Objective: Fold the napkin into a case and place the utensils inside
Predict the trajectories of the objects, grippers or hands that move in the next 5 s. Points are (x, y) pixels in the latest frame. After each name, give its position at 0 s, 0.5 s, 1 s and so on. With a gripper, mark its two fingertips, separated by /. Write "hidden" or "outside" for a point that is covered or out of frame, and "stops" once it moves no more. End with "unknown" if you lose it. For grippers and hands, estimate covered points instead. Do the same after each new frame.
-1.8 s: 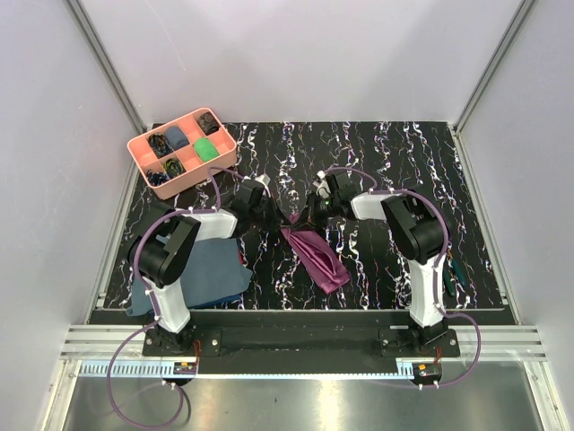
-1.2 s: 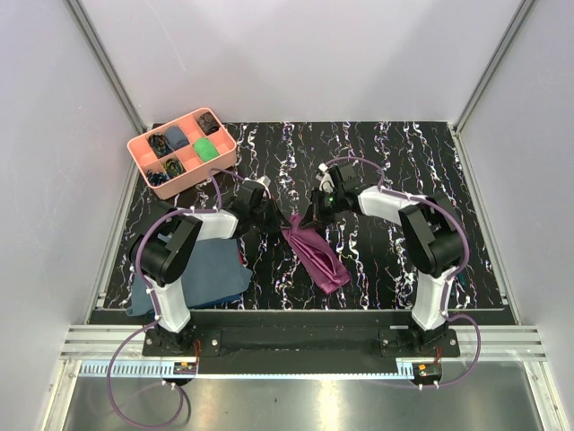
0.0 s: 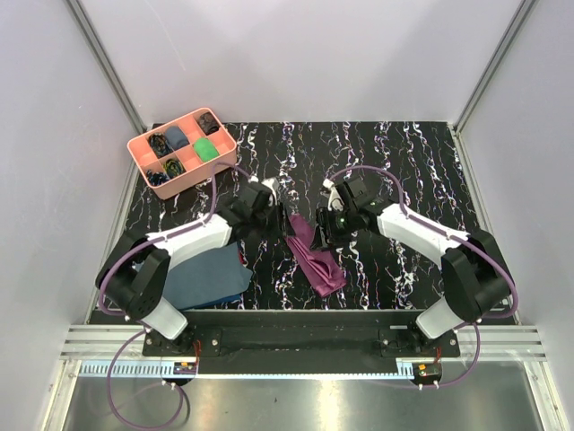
robot's left gripper: (285, 236)/(295, 235) (304, 256)/(306, 256) (308, 267)/(308, 267) (307, 266)/(307, 266) (305, 262)/(305, 262) (304, 264)/(304, 264) (304, 264)/(304, 264) (305, 264)/(305, 264) (306, 266)/(306, 266) (293, 259)/(293, 259) (297, 240)/(297, 240)
robot's right gripper: (310, 249)/(321, 249) (323, 264)/(334, 262) (327, 274)/(332, 273) (323, 273)/(337, 270) (318, 263)/(330, 257) (315, 274)/(325, 268) (318, 276)/(325, 272) (321, 273)/(321, 273) (306, 277)/(306, 277) (302, 283)/(303, 283) (302, 270)/(313, 268)

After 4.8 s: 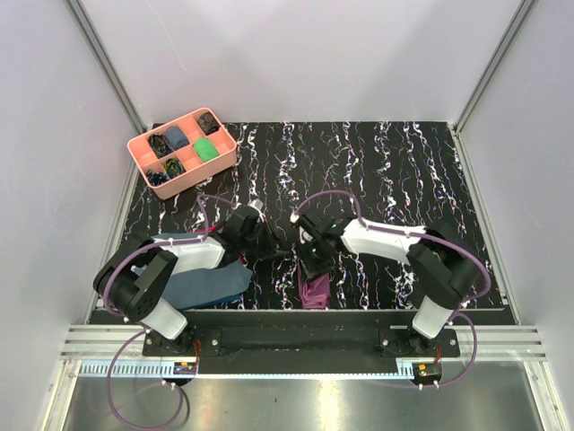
purple napkin: (313, 267) (313, 264) (313, 264) (312, 260) (312, 254) (311, 251) (311, 252) (311, 253) (307, 255) (293, 256) (269, 252)
robot's left gripper: (289, 250)/(289, 250) (310, 232)/(310, 232) (314, 245)/(314, 245) (307, 244)/(307, 244) (301, 235)/(301, 235) (292, 221)/(295, 220) (258, 215)/(263, 213) (256, 222)/(260, 220) (252, 222)/(256, 221) (250, 226)/(254, 224) (250, 229)/(254, 227)
robot's right gripper: (302, 282)/(308, 280) (313, 260)/(324, 260) (308, 271)/(310, 271) (305, 283)/(306, 284) (309, 273)/(310, 273) (310, 254)/(319, 254) (296, 249)/(316, 244) (295, 255)/(311, 249) (294, 258)/(305, 253) (292, 251)/(292, 251) (267, 245)/(267, 245)

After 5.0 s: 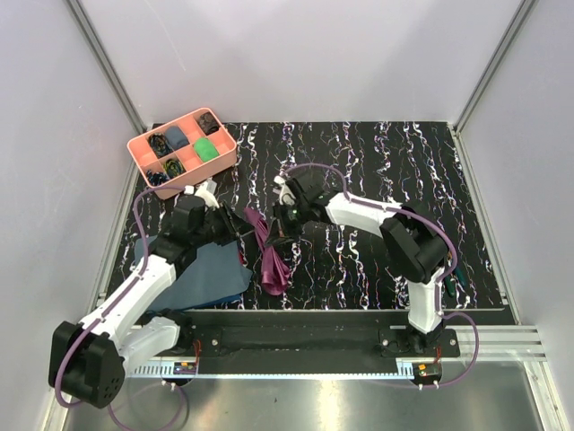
purple napkin: (268, 252) (281, 251) (288, 250) (294, 248) (297, 238) (298, 229) (296, 209) (296, 191) stops
gold fork with green handle: (442, 265) (442, 265) hidden hidden hidden hidden hidden (439, 265) (431, 264) (424, 263) (414, 261)
robot's left gripper: (250, 229)/(254, 227) (251, 232)/(255, 230) (270, 228)/(274, 227) (281, 226)/(284, 225) (278, 224)/(281, 222) (275, 223)/(279, 222) (275, 223)/(278, 222) (276, 227)/(281, 226) (288, 236)/(293, 236) (294, 240)/(299, 241) (297, 239)/(302, 240)
robot's right gripper: (267, 245)/(267, 245) (284, 247)/(285, 247) (309, 231)/(322, 233) (303, 282)/(309, 283) (311, 256)/(323, 255) (296, 270)/(306, 271) (320, 220)/(332, 223) (357, 182)/(384, 194) (442, 224)/(456, 251) (433, 242)/(448, 268) (379, 219)/(396, 242)

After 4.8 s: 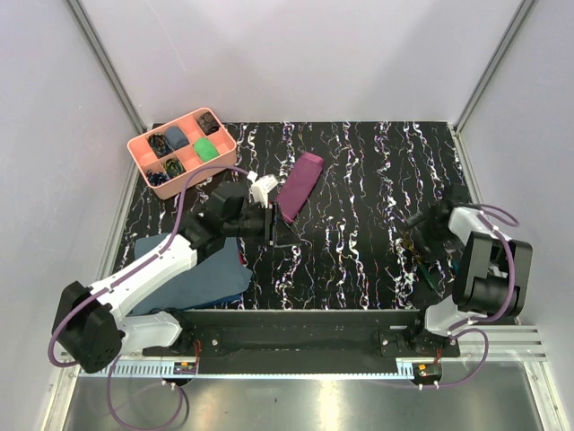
gold fork with green handle: (420, 263) (406, 259) (396, 256) (389, 255) (376, 231) (349, 180) (325, 156) (315, 164) (306, 172) (306, 181) (303, 187)
robot's left gripper: (296, 239)/(301, 241) (298, 239)/(303, 240) (300, 238)/(305, 240) (299, 238)/(303, 239) (296, 238)/(303, 238) (276, 196)/(280, 194) (279, 198)/(280, 198) (280, 202)/(282, 201) (277, 210)/(278, 210) (276, 217)/(276, 217) (276, 218)/(276, 218)
robot's right gripper: (406, 230)/(420, 256) (387, 219)/(410, 236) (384, 244)/(410, 258) (387, 250)/(395, 253) (375, 222)/(375, 222) (363, 161)/(363, 161) (327, 141)/(327, 141) (320, 149)/(320, 149) (309, 162)/(309, 162) (308, 172)/(308, 172) (308, 178)/(308, 178)

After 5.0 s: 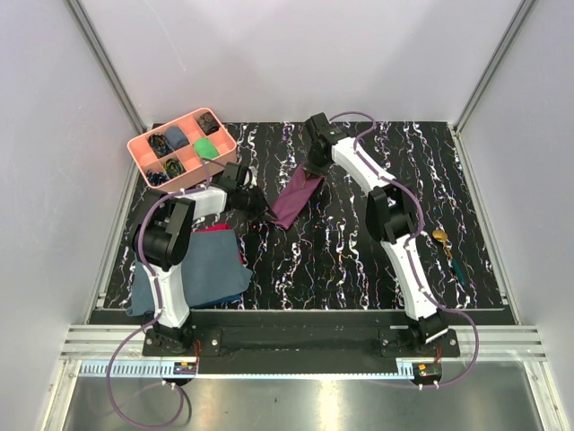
gold fork with green handle: (303, 187) hidden hidden (298, 198) (298, 198) (298, 198) (298, 198) (298, 198) (298, 198) hidden (298, 198)
gold spoon with green handle: (450, 257) (450, 257) (450, 257) (450, 257) (450, 257) (430, 247) (404, 235) (378, 223) (350, 213) (334, 202) (323, 188)
robot's left gripper: (276, 218)/(276, 218) (276, 218)/(276, 218) (274, 216)/(276, 214) (295, 208)/(301, 208) (306, 225)/(312, 226) (307, 227)/(312, 227) (308, 225)/(312, 225) (310, 220)/(326, 222) (331, 225)/(345, 227) (327, 223)/(328, 222) (325, 207)/(325, 206)
robot's right gripper: (308, 177)/(308, 177) (304, 187)/(304, 187) (297, 173)/(312, 181) (402, 193)/(429, 210) (437, 227)/(459, 249) (431, 230)/(450, 247) (422, 236)/(423, 237) (387, 207)/(387, 207) (352, 191)/(352, 191) (336, 181)/(345, 188) (323, 176)/(331, 182)

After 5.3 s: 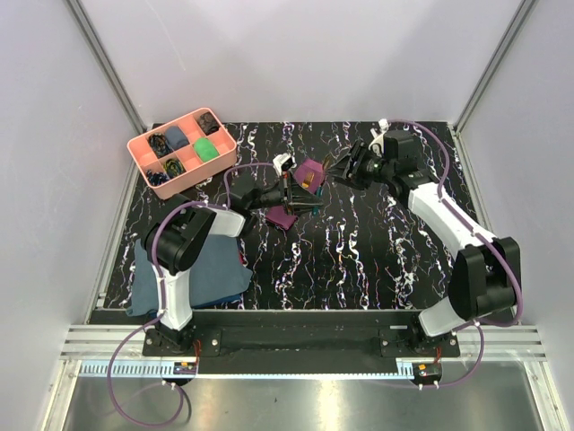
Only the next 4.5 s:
gold spoon with green handle: (321, 185) (320, 178) (319, 171) (306, 170) (307, 170) (303, 176) (300, 184) hidden (295, 191) (294, 192)
robot's left gripper: (323, 205)/(323, 204) (323, 205)/(323, 203) (287, 199)/(293, 191) (277, 213)/(277, 213) (276, 217)/(276, 217) (276, 222)/(276, 222) (278, 223)/(278, 223) (278, 223)/(278, 223) (276, 222)/(277, 221) (276, 212)/(284, 211)
robot's right gripper: (326, 171)/(335, 178) (316, 179)/(319, 182) (317, 164)/(317, 164) (309, 162)/(309, 162) (311, 161)/(311, 161) (305, 173)/(305, 173) (301, 184)/(301, 184) (298, 189)/(300, 190) (294, 178)/(307, 183) (307, 183)/(337, 185)

